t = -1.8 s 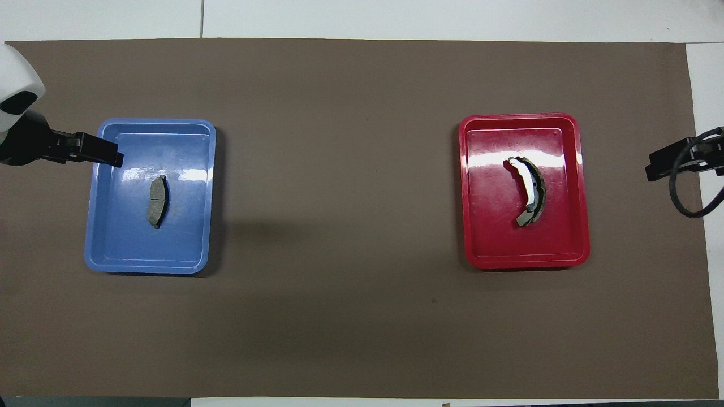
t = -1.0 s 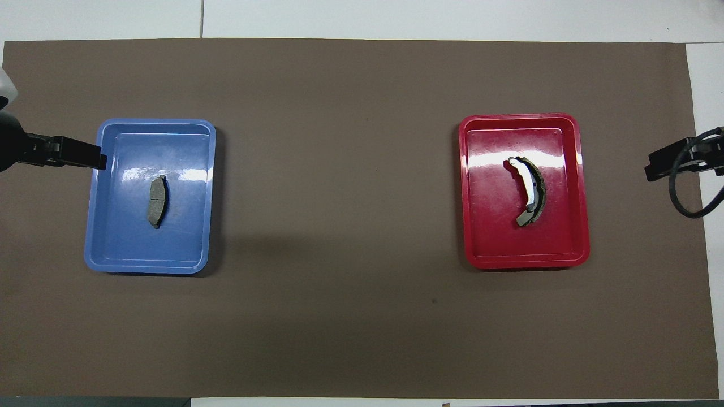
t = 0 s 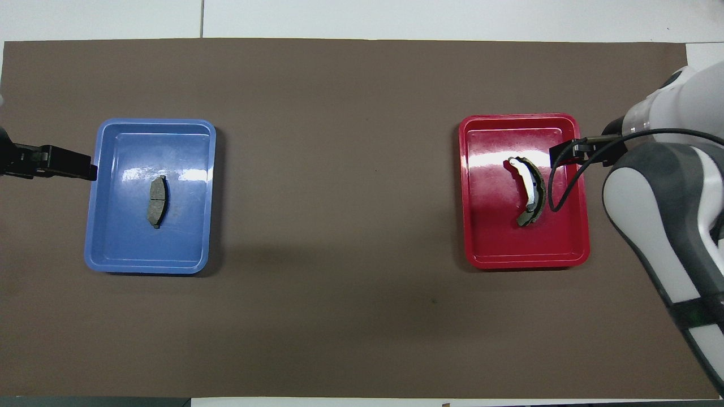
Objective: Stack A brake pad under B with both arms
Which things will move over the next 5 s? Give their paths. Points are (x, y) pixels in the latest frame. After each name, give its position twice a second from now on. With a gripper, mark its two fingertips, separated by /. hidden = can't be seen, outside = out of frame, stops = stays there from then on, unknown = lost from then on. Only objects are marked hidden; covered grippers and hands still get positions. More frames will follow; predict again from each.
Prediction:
small dark grey brake pad: (157, 201) (157, 201) (157, 201) (157, 201) (155, 202) (148, 195) (140, 181) (236, 187) (325, 193) hidden hidden
curved metal brake shoe: (528, 191) (528, 191) (528, 191) (528, 191) (528, 191) (535, 185) (547, 174) (553, 166) (558, 159) stops
robot's left gripper: (88, 172)/(28, 171) (93, 179)/(38, 179) (151, 192)/(108, 192) (168, 199)/(129, 200) (173, 204)/(139, 205) (158, 204)/(141, 204) (148, 184)/(130, 184) (250, 173)/(231, 176) (340, 194)/(322, 195) (366, 207)/(349, 208) (369, 210)/(352, 211)
robot's right gripper: (598, 162)/(550, 163) (565, 174)/(526, 175) (551, 180)/(518, 182) (545, 187)/(516, 189) (542, 190)/(517, 194) (538, 195)/(522, 197) (559, 175)/(541, 178) (568, 166)/(548, 170) (571, 161)/(552, 164) stops

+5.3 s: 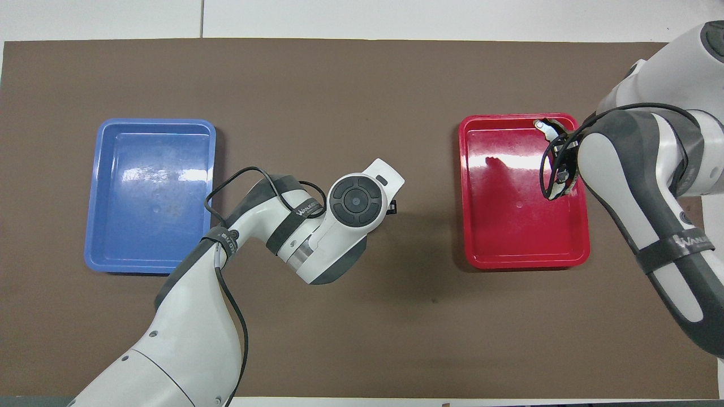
curved metal brake shoe: (560, 158) (560, 157) (507, 160) (416, 170) (372, 176) hidden hidden hidden hidden hidden (366, 208)
robot's left gripper: (375, 208)/(346, 210) (345, 184)/(303, 188) (227, 151)/(172, 154) (94, 158)/(30, 161) (103, 159)/(40, 161) (103, 161)/(39, 162) (101, 165)/(37, 167) stops
robot's right gripper: (573, 161)/(553, 164) (574, 160)/(554, 164) (529, 156)/(509, 160) (428, 173)/(408, 176) (377, 181)/(359, 182) (377, 190)/(360, 191) (382, 196)/(364, 198) (380, 203)/(363, 205) (381, 206)/(364, 209) (384, 206)/(361, 210) (418, 170)/(375, 172)

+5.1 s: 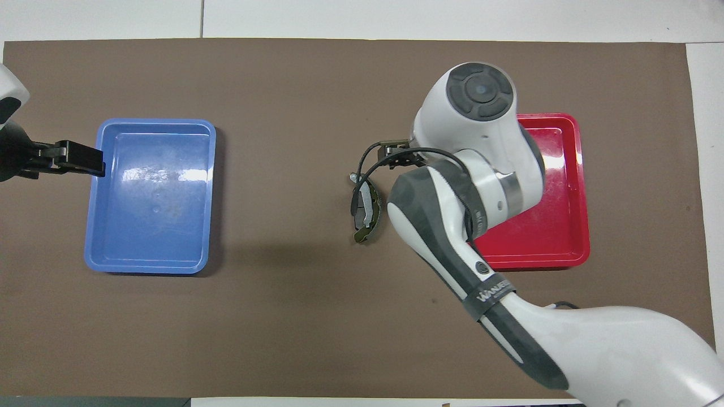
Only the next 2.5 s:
robot's right gripper: (438, 163)/(394, 163) (497, 156)/(448, 154) (619, 165)/(564, 160) (699, 176)/(638, 176) (722, 188)/(658, 186) (720, 191)/(655, 189)

